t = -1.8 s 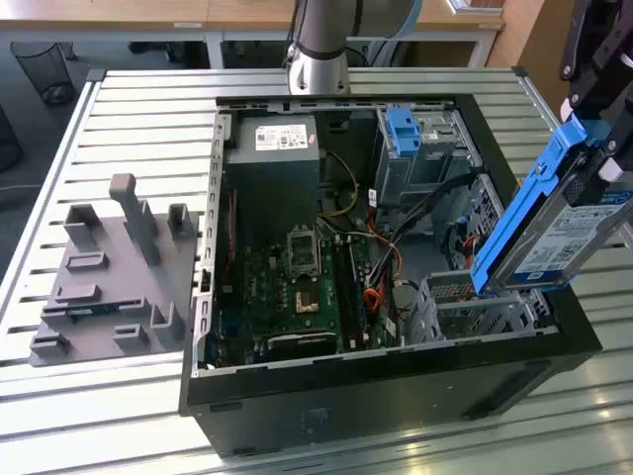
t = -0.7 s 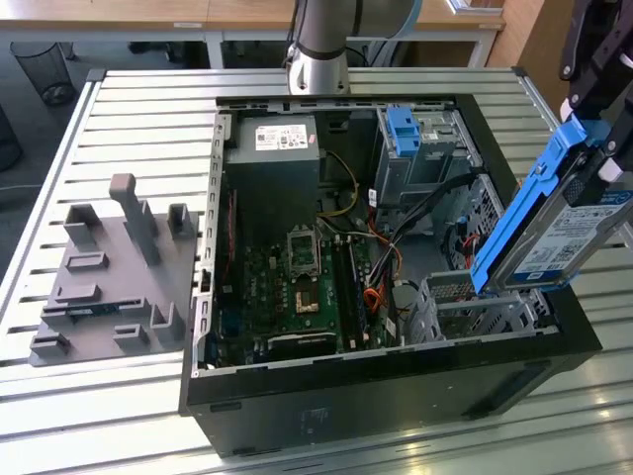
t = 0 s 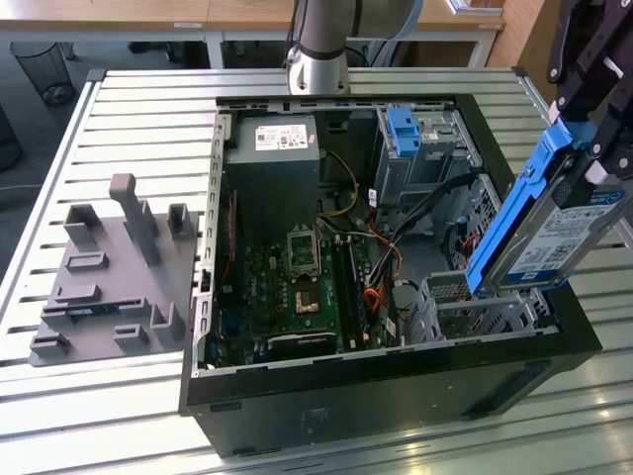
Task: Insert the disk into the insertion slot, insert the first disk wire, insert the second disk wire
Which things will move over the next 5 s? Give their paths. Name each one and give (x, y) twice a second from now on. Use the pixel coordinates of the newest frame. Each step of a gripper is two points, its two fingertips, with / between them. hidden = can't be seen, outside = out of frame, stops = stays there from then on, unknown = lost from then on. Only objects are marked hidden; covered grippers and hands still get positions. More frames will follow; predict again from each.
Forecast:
hard disk in blue caddy: (565, 212) (552, 211) (541, 213) (536, 218) (532, 221) (527, 222) (522, 224) (517, 225) (514, 226) (511, 228) (509, 230)
black two-finger gripper: (570, 203)/(558, 180) (554, 203)/(543, 181) (541, 206)/(531, 184) (535, 211)/(525, 188) (531, 214)/(521, 191) (526, 215)/(516, 193) (520, 217)/(511, 195) (515, 219)/(506, 197) (510, 220)/(502, 199) (507, 222)/(500, 200) (505, 224)/(497, 203)

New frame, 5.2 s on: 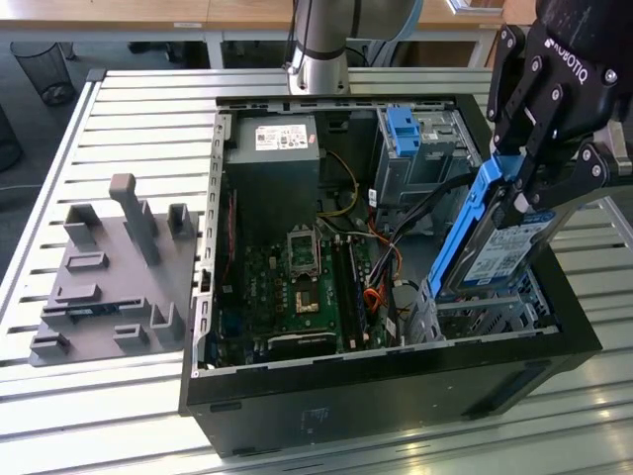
hard disk in blue caddy: (508, 231) (507, 233) (507, 236) (505, 239) (503, 243) (501, 247) (498, 250) (497, 253) (494, 256) stops
black two-finger gripper: (504, 225)/(497, 204) (504, 228)/(496, 207) (503, 231)/(495, 210) (501, 235)/(493, 214) (499, 239)/(491, 218) (497, 243)/(490, 222) (494, 247)/(488, 227) (492, 250)/(485, 230) (490, 253)/(483, 234) stops

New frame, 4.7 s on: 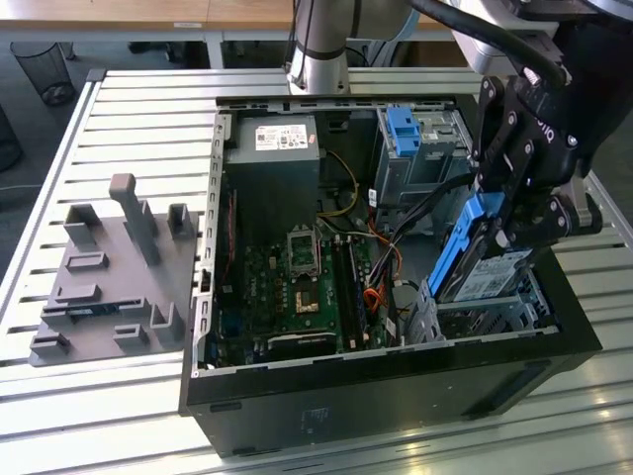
hard disk in blue caddy: (493, 258) (492, 260) (491, 261) (491, 262) (490, 263) (489, 265) (488, 265) (488, 267) (487, 269) stops
black two-finger gripper: (488, 255)/(481, 236) (487, 257)/(480, 237) (486, 258)/(479, 239) (486, 259)/(479, 240) (485, 260)/(478, 242) (484, 262)/(477, 243) (484, 264)/(477, 245) (483, 265)/(476, 246) (482, 267)/(475, 248) (481, 269)/(474, 250) (479, 271)/(472, 253)

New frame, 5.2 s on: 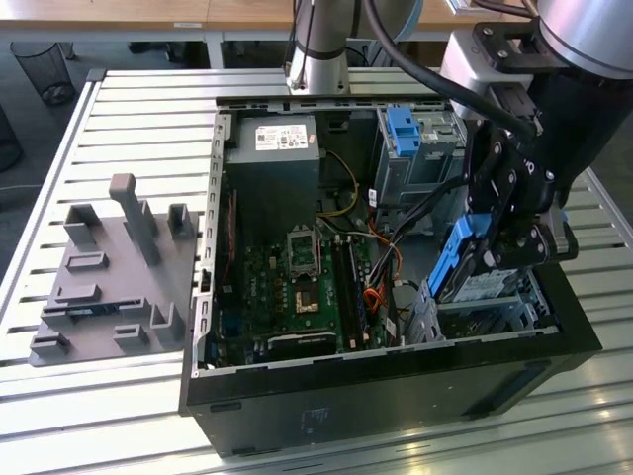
hard disk in blue caddy: (484, 274) (482, 276) (480, 278) (479, 280) (475, 287) (468, 296) (461, 306) stops
black two-finger gripper: (479, 272)/(472, 254) (477, 274)/(471, 256) (475, 277)/(469, 259) (474, 279)/(468, 261) (472, 282)/(466, 263) (472, 285)/(465, 265) (471, 289)/(464, 267) (469, 289)/(463, 268) (466, 287)/(461, 270) (463, 286)/(459, 272) (462, 285)/(458, 274)

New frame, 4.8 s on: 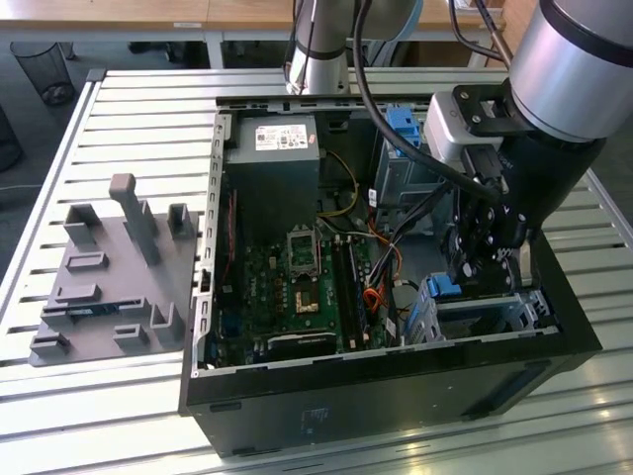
black two-finger gripper: (462, 285)/(458, 273) (461, 284)/(458, 275) (463, 284)/(460, 275) (468, 283)/(465, 275) (476, 282)/(473, 274) (481, 281)/(478, 273) (482, 280)/(479, 272) (482, 275)/(479, 267) (481, 268)/(478, 261) (481, 262)/(478, 254) (480, 256)/(477, 248)

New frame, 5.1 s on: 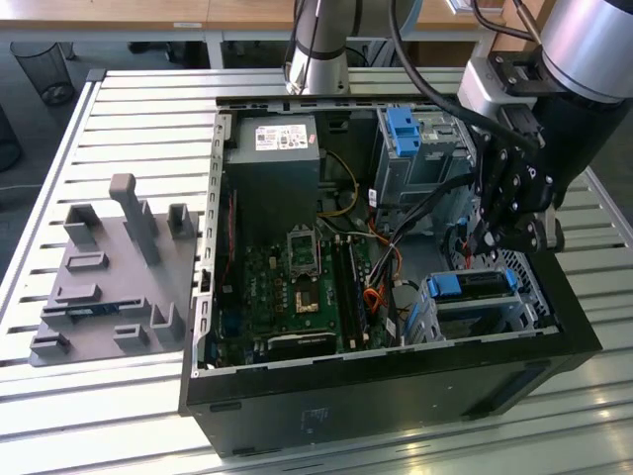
black two-finger gripper: (480, 254)/(477, 246) (481, 251)/(478, 243) (482, 248)/(480, 240) (485, 246)/(482, 238) (487, 245)/(484, 237) stops

